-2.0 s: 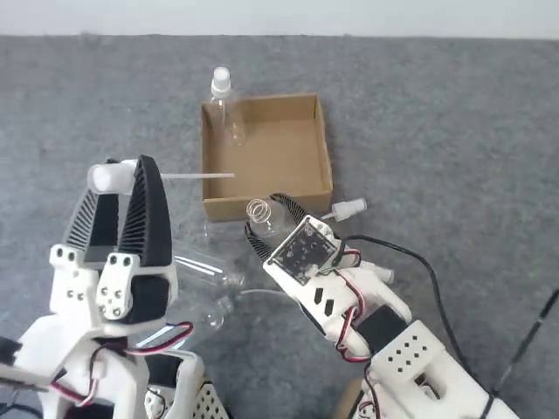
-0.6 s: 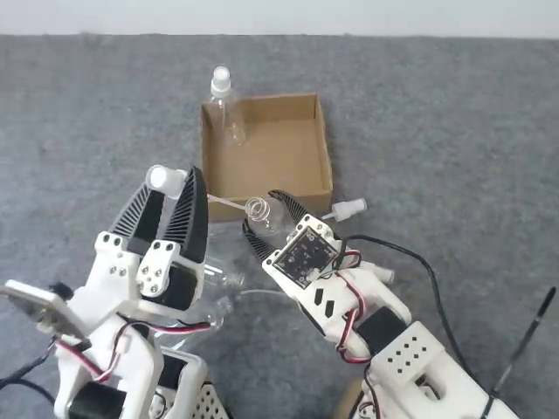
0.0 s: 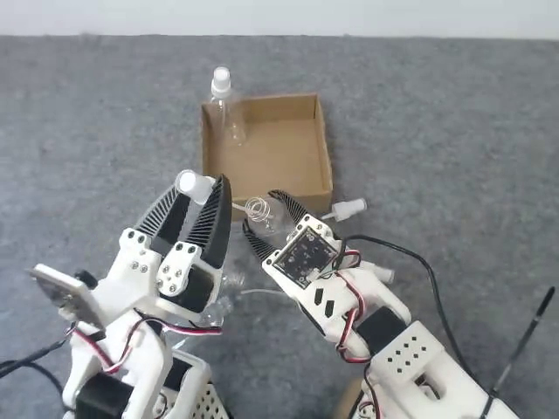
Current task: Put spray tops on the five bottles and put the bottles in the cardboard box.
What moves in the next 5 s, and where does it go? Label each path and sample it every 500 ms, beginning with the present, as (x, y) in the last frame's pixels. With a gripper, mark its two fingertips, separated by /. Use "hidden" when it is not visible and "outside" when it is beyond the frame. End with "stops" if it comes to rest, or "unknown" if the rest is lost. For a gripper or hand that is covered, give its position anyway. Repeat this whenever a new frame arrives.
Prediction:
white spray top with tube: (212, 196) (229, 194) (237, 198) (242, 201) (246, 206) (251, 213) (255, 215) (257, 222) (258, 232) (259, 237) (259, 237)
clear plastic bottle: (276, 224) (276, 224) (277, 224) (278, 224) (278, 225) (279, 226) (279, 226) (283, 238) (287, 251) stops
left gripper: (185, 176)/(223, 175) (204, 178)/(239, 175) (213, 181)/(247, 179) (218, 184)/(252, 182) (220, 184)/(257, 185) (220, 181)/(248, 185) (227, 181)/(238, 182) (240, 184)/(253, 187) (251, 192)/(267, 198) (240, 195)/(266, 205) (213, 190)/(255, 207)
right gripper: (245, 219)/(268, 192) (245, 219)/(268, 192) (245, 219)/(268, 192) (245, 219)/(268, 192) (245, 220)/(269, 193) (247, 223)/(270, 196) (247, 225)/(271, 197) (251, 237)/(273, 206) (253, 249)/(274, 215) stops

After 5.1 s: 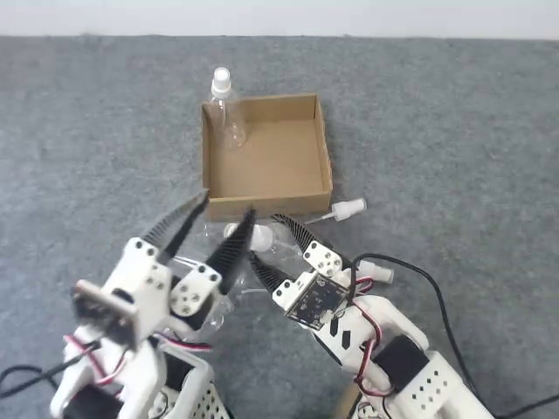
white spray top with tube: (259, 237) (257, 237) (256, 237) (255, 239) (264, 246) (278, 260) (283, 266) (283, 266) (284, 266) (284, 266) (288, 260)
clear plastic bottle: (288, 253) (287, 254) (286, 254) (282, 256) (276, 253) (267, 245) (263, 242) (263, 242) (262, 240) (260, 238) (265, 234)
left gripper: (208, 189)/(253, 208) (190, 187)/(234, 197) (173, 184)/(214, 186) (185, 185)/(225, 187) (214, 196)/(252, 205) (237, 209)/(273, 226) (246, 215)/(280, 234) (251, 218)/(278, 234) (217, 208)/(245, 215) (166, 200)/(195, 201) (150, 203)/(178, 201)
right gripper: (250, 250)/(271, 216) (248, 249)/(269, 217) (246, 248)/(268, 219) (243, 249)/(265, 221) (242, 250)/(264, 222) (243, 251)/(264, 223) (244, 251)/(264, 223) (243, 251)/(263, 224) (243, 250)/(263, 224) (243, 250)/(263, 223) (247, 244)/(268, 217)

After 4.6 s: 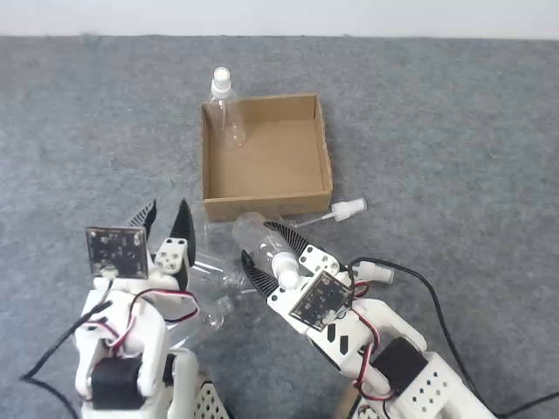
white spray top with tube: (284, 266) (289, 258) (294, 251) (299, 243) hidden hidden hidden hidden hidden hidden hidden
clear plastic bottle: (260, 238) (267, 232) (273, 227) (279, 221) (266, 202) (253, 184) hidden hidden hidden hidden (231, 150)
left gripper: (155, 199)/(184, 199) (148, 203)/(176, 202) (141, 208)/(169, 205) (134, 212)/(161, 208) (133, 212)/(159, 208) (132, 213)/(158, 208) (131, 213)/(157, 208) (117, 215)/(142, 208) (81, 221)/(106, 207) (75, 223)/(98, 209) (75, 223)/(98, 209)
right gripper: (243, 250)/(263, 223) (248, 242)/(269, 216) (254, 235)/(276, 208) (259, 227)/(282, 200) (247, 208)/(271, 183) (234, 189)/(260, 166) (225, 169)/(252, 148) (220, 152)/(248, 134) (216, 140)/(245, 124) (220, 137)/(249, 126) (218, 142)/(248, 132)

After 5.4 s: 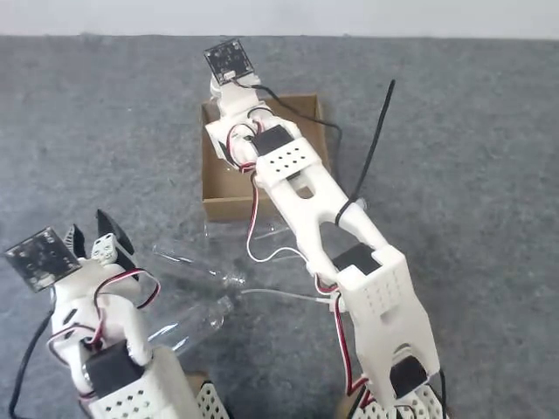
right gripper: (218, 141)/(248, 134) (215, 144)/(245, 135) (212, 152)/(244, 140) (212, 154)/(245, 141) (212, 160)/(249, 146) (215, 174)/(253, 157) (215, 175)/(254, 158) (221, 176)/(260, 160) (232, 185)/(273, 169) (243, 195)/(285, 179) (261, 219)/(304, 205)

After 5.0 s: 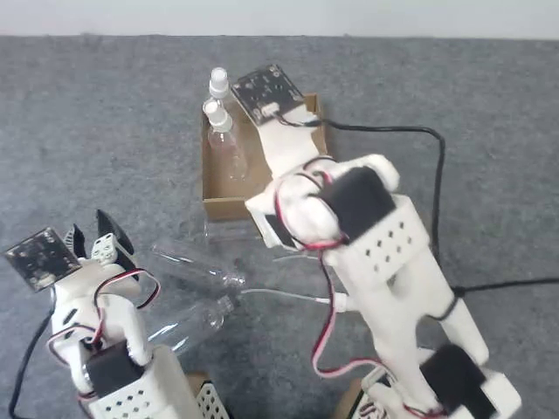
right gripper: (261, 219)/(304, 205) (261, 227)/(304, 215) (261, 235)/(303, 225) (259, 236)/(300, 229) (256, 232)/(295, 229) (253, 228)/(290, 230) (258, 244)/(294, 243) (265, 245)/(303, 243) (265, 232)/(299, 250) (257, 227)/(291, 245) (257, 228)/(289, 248)

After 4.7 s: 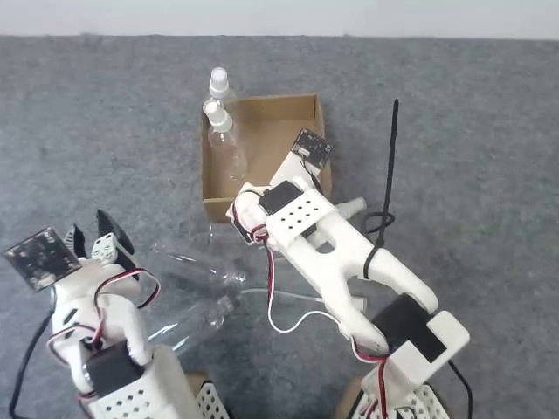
clear plastic bottle: (253, 233) (257, 237) (263, 251) (273, 281) (279, 293) (279, 297) (279, 300) (286, 298) (297, 295) (323, 288) (310, 282)
clear plastic bottle: (198, 264) (196, 269) (196, 274) (200, 279) (202, 281) (199, 283) (196, 286) (200, 281) (209, 272) stops
clear plastic bottle: (187, 328) (187, 328) (187, 331) (186, 336) (185, 339) (181, 340) (176, 342) stops
white spray top with tube: (336, 213) (337, 215) (338, 218) (342, 224) (345, 227) (347, 227) (349, 228) hidden hidden hidden (334, 213)
white spray top with tube: (325, 300) (325, 300) (325, 302) (325, 308) (325, 311) stops
right gripper: (254, 225)/(288, 244) (260, 231)/(289, 251) (268, 242)/(294, 263) (281, 263)/(304, 283) (288, 273)/(308, 292) (290, 273)/(308, 292) (290, 273)/(308, 292) (290, 269)/(311, 285) (291, 265)/(315, 273) (301, 267)/(327, 261) (289, 292)/(313, 272)

